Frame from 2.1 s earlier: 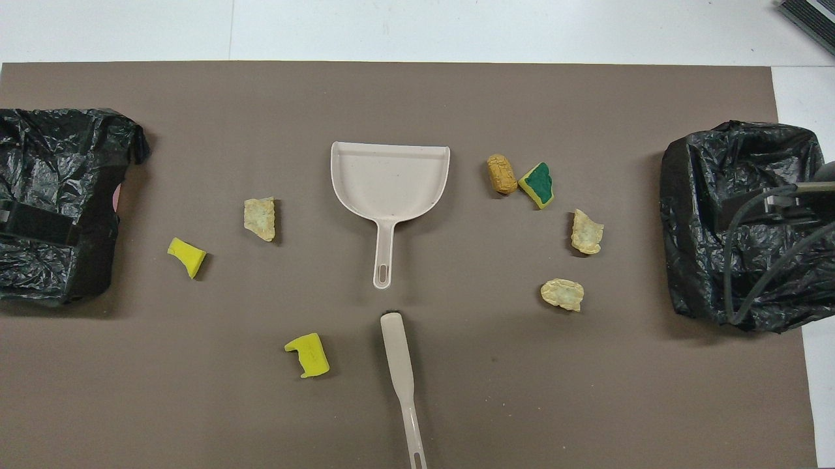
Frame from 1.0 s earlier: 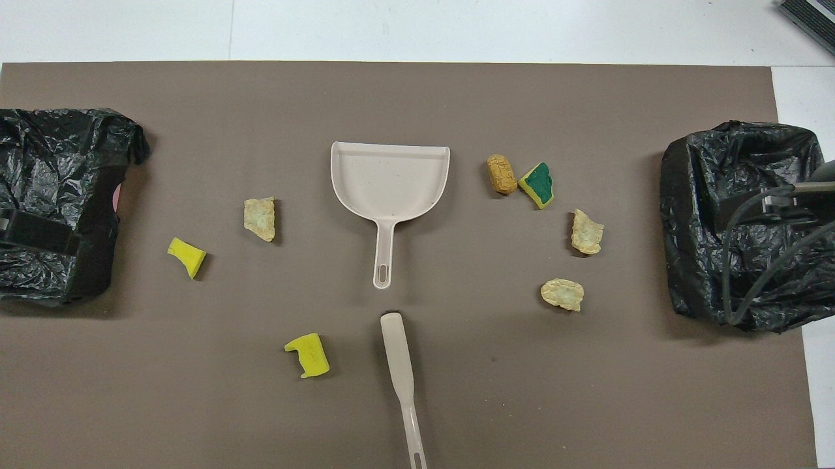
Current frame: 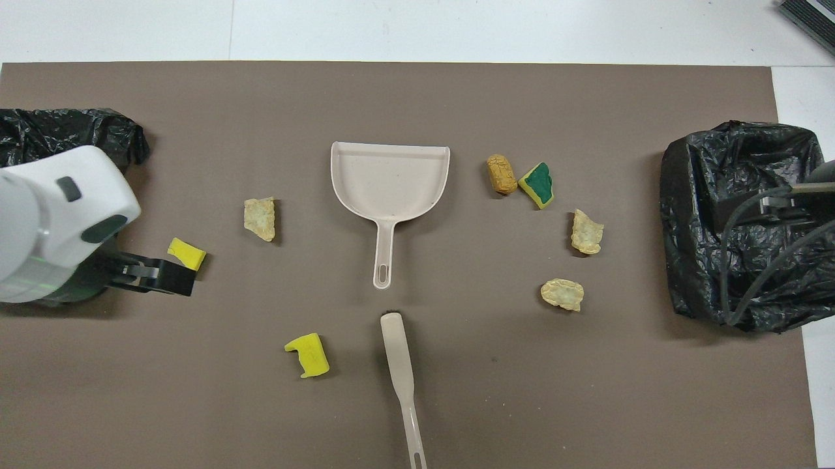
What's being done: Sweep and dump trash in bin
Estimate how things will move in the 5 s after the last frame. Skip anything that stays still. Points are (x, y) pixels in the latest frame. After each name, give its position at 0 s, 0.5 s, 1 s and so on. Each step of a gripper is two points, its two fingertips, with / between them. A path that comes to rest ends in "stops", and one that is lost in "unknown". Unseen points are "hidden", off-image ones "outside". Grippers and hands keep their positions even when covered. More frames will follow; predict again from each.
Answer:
beige hand brush: (402, 388) (402, 388) (402, 388) (402, 388) (402, 388) (402, 388) (402, 388) (398, 388) (359, 391) (279, 373) (198, 328)
robot's left gripper: (180, 284)/(104, 274) (288, 312)/(221, 310) (366, 355)/(306, 359) (406, 389)/(350, 395) (423, 406)/(372, 411) (436, 426)/(386, 430) (429, 430)/(393, 434) (413, 433)/(399, 434) (377, 439)/(362, 441) (294, 419)/(278, 423) (211, 366)/(195, 371)
robot's right gripper: (792, 223)/(720, 222) (791, 223)/(719, 222) (780, 222)/(708, 223) (684, 220)/(620, 226) (567, 216)/(509, 217) (499, 215)/(446, 209) (438, 229)/(387, 214) (417, 252)/(368, 243) (418, 251)/(369, 243) (416, 253)/(368, 245) (402, 264)/(362, 260)

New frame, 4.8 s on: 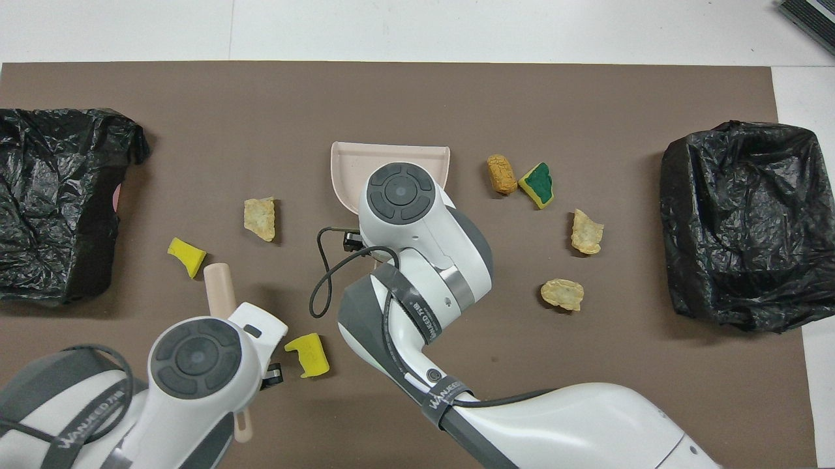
beige dustpan: (389, 195) (389, 195) (388, 195) (385, 192) (398, 196) (428, 223) (440, 263) (445, 270) stops
beige hand brush: (228, 348) (174, 311) (163, 291) (200, 286) (243, 290) (247, 311) (259, 349) (290, 397) (310, 396) (312, 369) (342, 348)
yellow sponge wedge: (188, 257) (188, 257) (191, 256) (226, 252) (271, 257) (278, 268) hidden (283, 307) (283, 307) (286, 298) (310, 269)
notched yellow sponge piece: (309, 354) (309, 354) (309, 354) (309, 354) (309, 354) (309, 354) (309, 354) (309, 354) hidden (320, 324) (355, 307)
bread chunk with striped crust: (261, 218) (261, 218) (261, 218) (261, 218) (282, 218) (290, 218) stops
robot's left gripper: (248, 389)/(232, 393) (186, 343)/(170, 348) (178, 327)/(162, 331) (204, 322)/(189, 323) (252, 322)/(237, 321) (257, 346)/(241, 346) (275, 383)/(260, 389) (316, 426)/(303, 436) (355, 413)/(347, 426) (350, 378)/(342, 391) (357, 373)/(345, 381)
robot's right gripper: (411, 256)/(366, 250) (400, 264)/(371, 262) (402, 259)/(379, 258) (398, 255)/(381, 255) (423, 256)/(407, 262) (499, 256)/(487, 269) (513, 275)/(506, 291) (517, 266)/(516, 283) (516, 259)/(517, 276) stops

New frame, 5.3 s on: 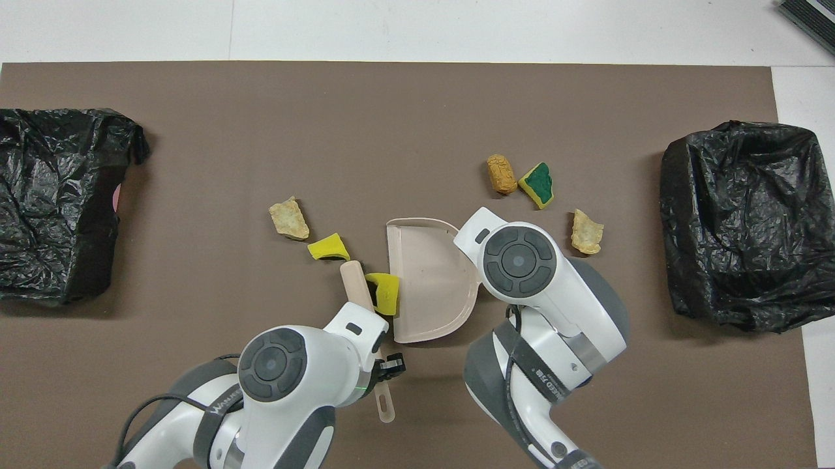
beige dustpan: (444, 276) (444, 276) (444, 276) (444, 276) (444, 276) (428, 277) (421, 278) (430, 269) (471, 263) (549, 256) (673, 252)
beige hand brush: (367, 337) (407, 330) (328, 282) (245, 244) (248, 246) (317, 276) (358, 304) (347, 318) (354, 367) (372, 414) (375, 430)
yellow sponge wedge: (329, 248) (329, 248) (329, 248) (329, 248) (329, 248) (367, 298) (392, 315) (400, 308) (439, 304) (516, 301) (636, 299)
notched yellow sponge piece: (384, 293) (441, 301) (446, 302) (446, 302) (446, 302) (432, 303) (426, 302) (434, 296) (477, 291) (557, 284) (681, 282)
bread chunk with striped crust: (290, 218) (290, 218) (290, 218) (290, 218) (290, 218) (353, 259) (397, 279) (410, 276) (449, 269) (523, 262) (640, 258)
robot's left gripper: (383, 371)/(371, 375) (426, 371)/(412, 372) (341, 321)/(327, 323) (240, 276)/(226, 276) (241, 283)/(228, 281) (308, 311)/(295, 306) (363, 347)/(350, 343) (356, 344)/(341, 345) (366, 404)/(351, 406) (384, 467)/(369, 468) outside
robot's right gripper: (516, 260)/(517, 276) (516, 260)/(517, 276) (516, 260)/(517, 276) (516, 260)/(517, 276) (516, 260)/(517, 277) (503, 264)/(504, 280) (495, 265)/(495, 281) (501, 259)/(501, 275) (551, 248)/(552, 265) (642, 234)/(644, 253) (782, 228)/(786, 248)

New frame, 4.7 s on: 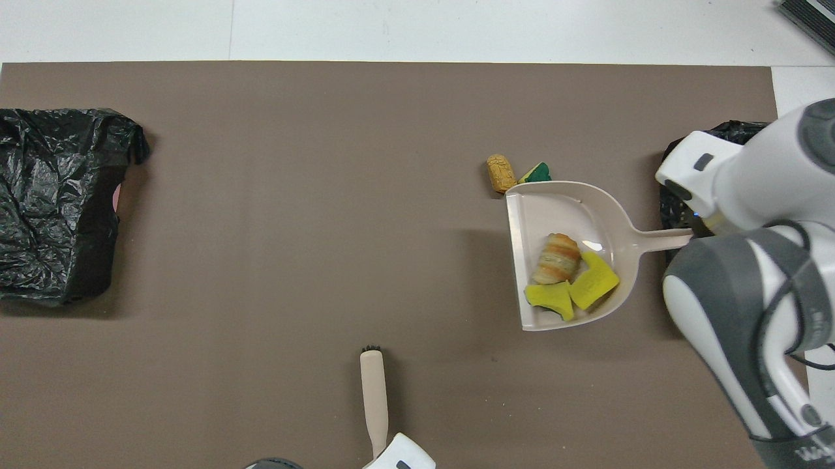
beige dustpan: (584, 253) (722, 250) (813, 221) (834, 229) (834, 244) (834, 230) hidden (834, 193) (834, 198) (829, 204) (769, 202)
yellow sponge wedge: (551, 300) (684, 297) (775, 269) (814, 272) (784, 279) (744, 288) stops
notched yellow sponge piece: (592, 281) (730, 281) (820, 252) hidden (834, 276) (834, 262) hidden (818, 216) (800, 229) (780, 242) hidden
bread chunk with striped crust: (556, 259) (688, 255) (783, 228) (823, 236) (792, 245) (744, 245) (740, 245) (740, 245) (740, 245) (740, 245) hidden
robot's left gripper: outside outside outside (402, 424)/(350, 428) (359, 320)/(301, 322) (295, 236)/(230, 240) (210, 217)/(138, 218) (144, 231)/(67, 227) (117, 235)/(38, 228) stops
robot's right gripper: (687, 228)/(691, 247) (830, 234)/(834, 255) outside outside outside outside outside outside outside outside outside

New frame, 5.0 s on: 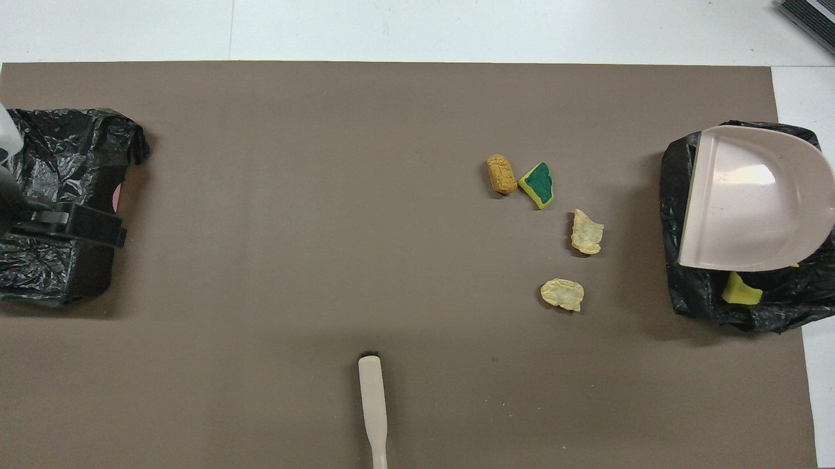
beige dustpan: (768, 202) (667, 189) (585, 173) (502, 170) (430, 184) (421, 190) stops
robot's left gripper: (117, 236)/(37, 227) (116, 239)/(36, 230) (116, 240)/(36, 232) (116, 241)/(36, 232) (116, 241)/(36, 232) (116, 241)/(35, 233) (115, 241)/(35, 233) (137, 242)/(58, 231) (271, 253)/(202, 233) (364, 255)/(304, 236) (430, 252)/(378, 241)
robot's right gripper: outside (754, 242)/(741, 255) (635, 243)/(617, 248) (517, 240)/(499, 242) (437, 252)/(421, 252) (426, 258)/(385, 258) (418, 316)/(366, 321) (418, 413)/(365, 419) outside (403, 465)/outside (391, 464)/(372, 467)

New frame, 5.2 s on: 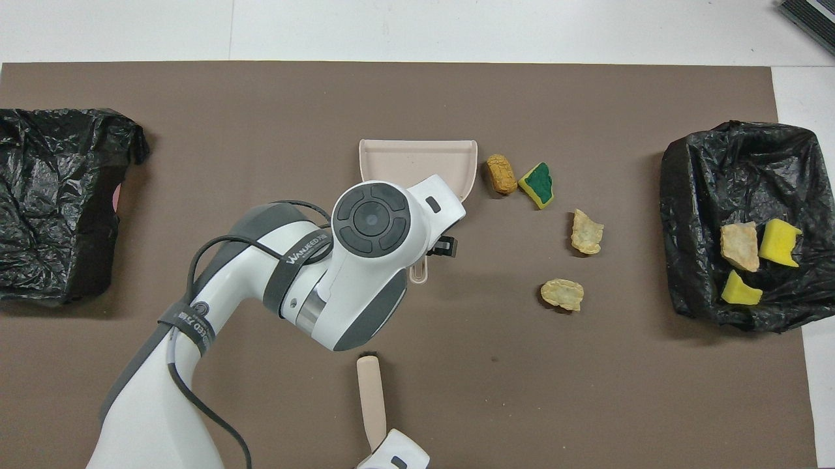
beige dustpan: (419, 191) (419, 191) (419, 191) (418, 194) (400, 203) (398, 224) (404, 242) (407, 255) (408, 270) stops
beige hand brush: (374, 430) (393, 427) (450, 404) (487, 371) (542, 324) (608, 264) (618, 227) (585, 224) (506, 251) (485, 270) (557, 257)
golden-brown nugget: (501, 175) (501, 175) (501, 175) (526, 186) (526, 190) (526, 190) (526, 190) (514, 191) (449, 196) (429, 208) (465, 220)
green and yellow sponge piece: (536, 185) (536, 185) (536, 185) (560, 193) (560, 193) (560, 193) (560, 193) (540, 199) (462, 226) (429, 248) (451, 267)
robot's left gripper: (436, 246)/(385, 238) (441, 241)/(393, 236) (437, 240)/(399, 237) (425, 240)/(409, 239) (386, 258)/(369, 252) (363, 270)/(350, 258) (361, 279)/(352, 264) (364, 285)/(356, 270) (365, 302)/(358, 287) stops
robot's right gripper: (388, 465)/(374, 467) (401, 464)/(387, 466) (459, 444)/(445, 444) (490, 407)/(476, 406) (549, 356)/(535, 356) (632, 286)/(618, 289) (648, 234)/(635, 240) (605, 240)/(593, 246) (519, 270)/(508, 276) (497, 292)/(486, 299) (573, 283)/(560, 287)

